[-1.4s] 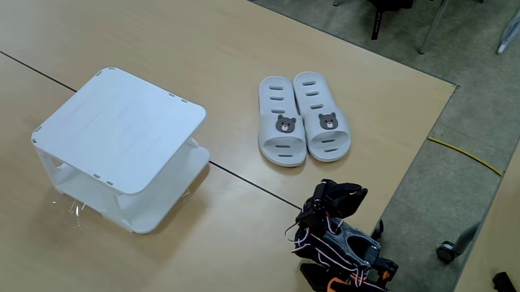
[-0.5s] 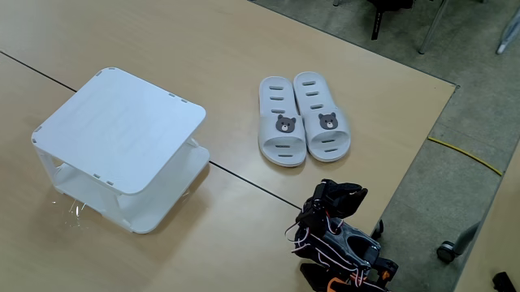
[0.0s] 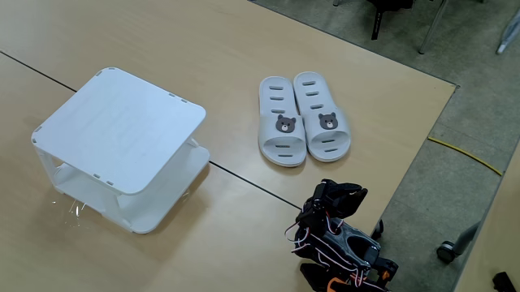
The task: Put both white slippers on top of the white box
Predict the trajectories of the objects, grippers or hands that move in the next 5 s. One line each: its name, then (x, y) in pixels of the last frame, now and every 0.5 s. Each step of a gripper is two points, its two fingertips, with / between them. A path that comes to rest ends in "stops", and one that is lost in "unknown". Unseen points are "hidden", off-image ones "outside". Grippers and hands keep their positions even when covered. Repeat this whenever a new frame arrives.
white slipper with bear face: (281, 122) (281, 122) (281, 122) (281, 122) (280, 120) (278, 117) (273, 110) (271, 107) (270, 75) (236, 73) (180, 101)
black robot gripper: (367, 190)/(362, 187) (343, 179)/(334, 177) (320, 168)/(307, 167) (296, 157)/(280, 157) (292, 139)/(282, 147) (286, 122)/(282, 137) (276, 106)/(277, 122) (272, 99)/(275, 112) (275, 66)/(276, 78) (247, 62)/(249, 73) (198, 87)/(203, 97)

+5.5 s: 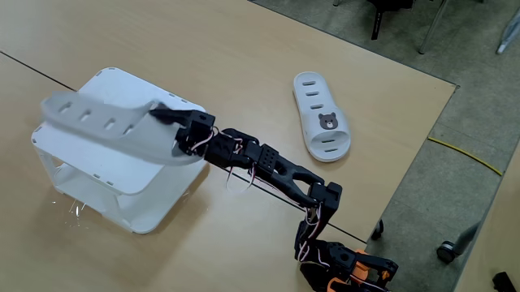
white slipper with bear face: (125, 130) (93, 131) (100, 134) (99, 140) stops
black robot gripper: (149, 112)/(157, 120) (110, 114)/(119, 122) (110, 118)/(118, 126) (107, 124)/(114, 135) (114, 129)/(123, 148) (154, 137)/(162, 168) (201, 151)/(203, 171) (231, 154)/(228, 160) (288, 156)/(282, 160) (333, 156)/(325, 160) (331, 133)/(323, 148)

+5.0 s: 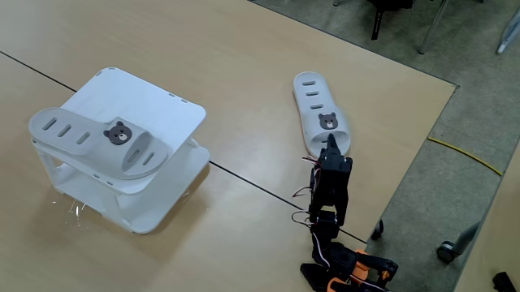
white slipper with bear face: (322, 117) (322, 117) (319, 114) (317, 87) (316, 61) (314, 35) (236, 61) (159, 87) (144, 96) (145, 100) (137, 107)
black robot gripper: (331, 133)/(323, 148) (331, 118)/(324, 135) (323, 99)/(317, 116) (318, 71)/(314, 87) (313, 44)/(311, 58) (308, 16)/(309, 28) (233, 44)/(237, 55) (159, 71)/(165, 81) (142, 81)/(149, 91) (140, 86)/(147, 96) (131, 98)/(139, 107)

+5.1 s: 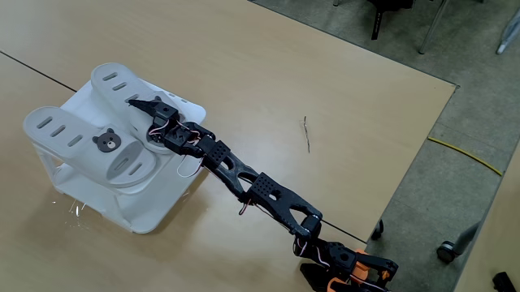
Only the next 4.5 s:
white slipper with bear face: (136, 109) (136, 111) (142, 115) stops
black robot gripper: (128, 101)/(136, 109) (128, 97)/(140, 126) (143, 101)/(153, 131) (173, 100)/(181, 132) (199, 91)/(203, 124) (202, 89)/(204, 118) (231, 89)/(228, 102) (281, 126)/(275, 127) (346, 173)/(340, 171) (364, 189)/(359, 185)

